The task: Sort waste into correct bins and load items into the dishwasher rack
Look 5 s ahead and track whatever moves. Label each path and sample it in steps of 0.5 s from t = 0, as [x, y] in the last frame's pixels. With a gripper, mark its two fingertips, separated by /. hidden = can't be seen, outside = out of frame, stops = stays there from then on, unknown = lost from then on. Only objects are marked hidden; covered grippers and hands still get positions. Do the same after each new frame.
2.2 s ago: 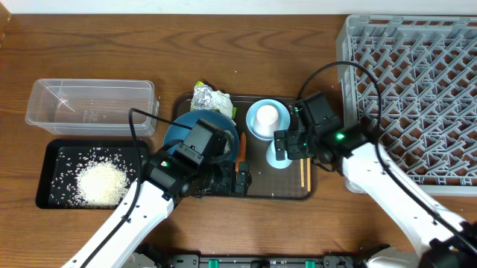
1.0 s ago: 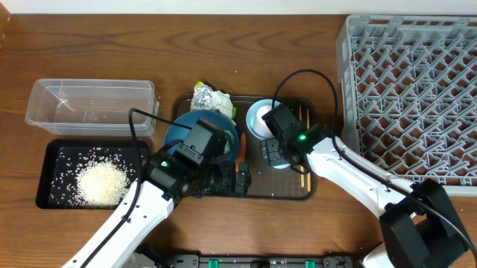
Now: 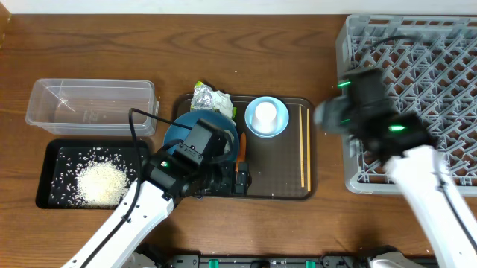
light blue cup: [328, 117] hidden [449, 104] [442, 115] [434, 126] stops
robot's right gripper: [330, 107]/[357, 112] [455, 84]/outside [463, 89]/outside [465, 97]/outside [460, 108]/[466, 113] [444, 99]/[457, 108] [459, 106]/[466, 111] [447, 114]/[453, 118] [456, 101]/[462, 106] [457, 108]/[457, 108] [447, 117]/[447, 117]

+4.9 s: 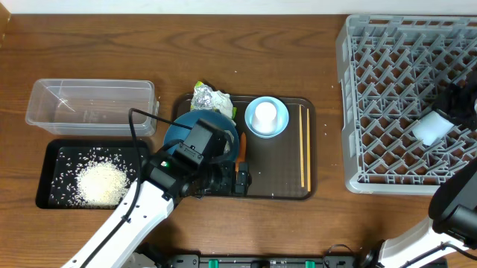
pale pink cup: [265, 116] [265, 116] [265, 116] [265, 116] [265, 116] [265, 116] [265, 116] [325, 82] [403, 68] [466, 93] [457, 102]
robot's right gripper: [448, 116]/[448, 116] [450, 107]/[450, 107] [354, 49]/[387, 63] [256, 72]/[292, 68] [246, 110]/[278, 105] [253, 116]/[279, 113] [256, 114]/[276, 111] [288, 77]/[310, 77] [444, 49]/[469, 61] [476, 77]/outside [471, 76]/outside

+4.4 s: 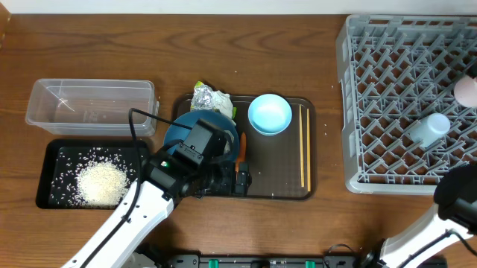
pale pink cup: [467, 91] [458, 100] [449, 109] stops
light blue bowl: [269, 115] [269, 115] [269, 115] [269, 115] [269, 115] [269, 115] [270, 114] [273, 111] [283, 106] [384, 61] [463, 78]
robot's right gripper: outside [472, 75]/outside [427, 64]/[452, 82] [290, 76]/[322, 74] [247, 109]/[270, 104] [249, 131]/[267, 126] [254, 130]/[266, 127] [259, 125]/[261, 125] [262, 111]/[262, 111] [380, 37]/[380, 37] outside

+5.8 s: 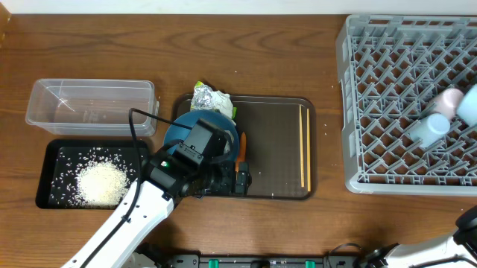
robot's right gripper: outside outside outside outside outside outside outside outside outside [447, 28]/[467, 60] [321, 77]/[348, 85]

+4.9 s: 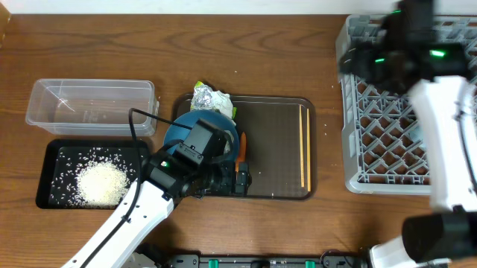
wooden chopstick: [301, 146] [301, 146] [301, 146] [300, 146] [294, 144] [337, 76] [372, 68] [361, 68] hidden hidden hidden
robot's right gripper: [334, 67]/[365, 78] [288, 112]/[309, 114] [284, 131]/[303, 132] [286, 138]/[301, 139] [294, 136]/[294, 136] [340, 66]/[340, 66] [377, 58]/[377, 58] [358, 66]/[376, 67] [344, 68]/[363, 70] [281, 124]/[300, 123] [284, 151]/[306, 152]

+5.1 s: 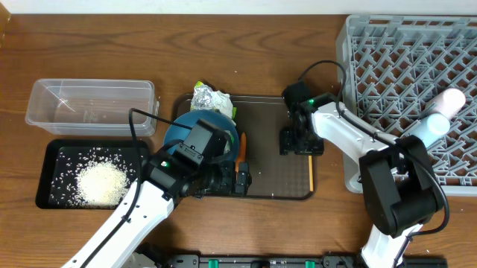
wooden chopstick: [309, 150] [308, 150] [305, 150] [304, 150] [299, 151] [306, 138] [362, 71] [370, 68] [357, 81] stops
robot's right gripper: [284, 152]/[306, 153] [284, 148]/[306, 149] [287, 143]/[312, 143] [289, 147]/[307, 148] [295, 145]/[297, 146] [297, 137]/[297, 137] [366, 58]/[366, 58] [372, 60]/[374, 60] [355, 67]/[379, 70] [298, 69]/[329, 69] [303, 75]/[339, 78]

